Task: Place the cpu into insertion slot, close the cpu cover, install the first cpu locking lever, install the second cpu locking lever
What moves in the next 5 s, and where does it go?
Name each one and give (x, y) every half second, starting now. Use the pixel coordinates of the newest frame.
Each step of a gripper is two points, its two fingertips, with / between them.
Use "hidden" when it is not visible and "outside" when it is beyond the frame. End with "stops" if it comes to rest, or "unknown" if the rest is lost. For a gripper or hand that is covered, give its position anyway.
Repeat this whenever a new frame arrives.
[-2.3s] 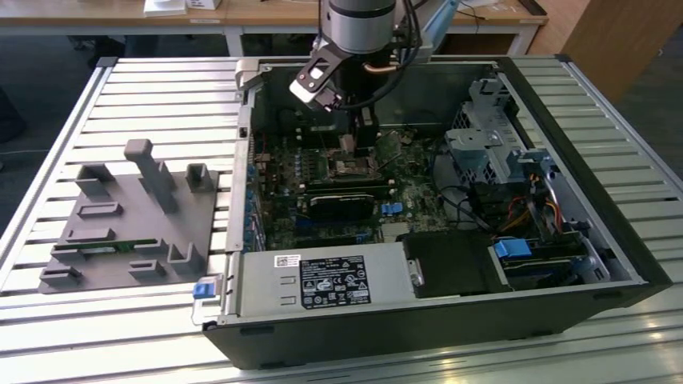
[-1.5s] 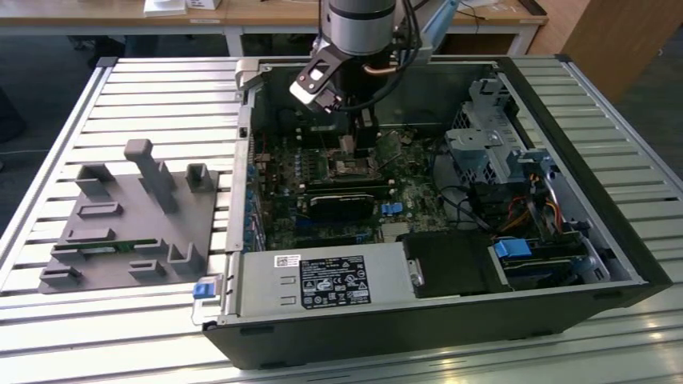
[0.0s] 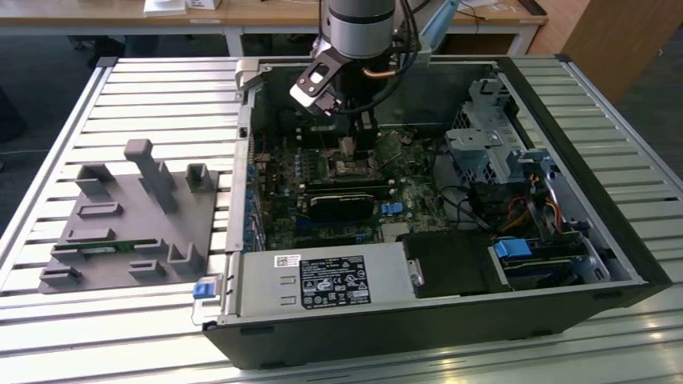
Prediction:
silver cpu chip: (354, 146) (354, 147) (354, 149) (354, 151) (354, 154) (353, 156) stops

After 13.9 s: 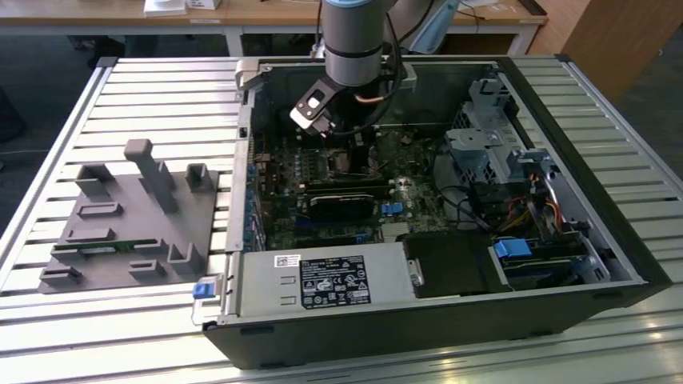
gripper: (353, 177)/(349, 154) (354, 178)/(349, 155) (354, 177)/(349, 154) (353, 173)/(350, 156) (353, 170)/(351, 162) (352, 166)/(352, 165) stops

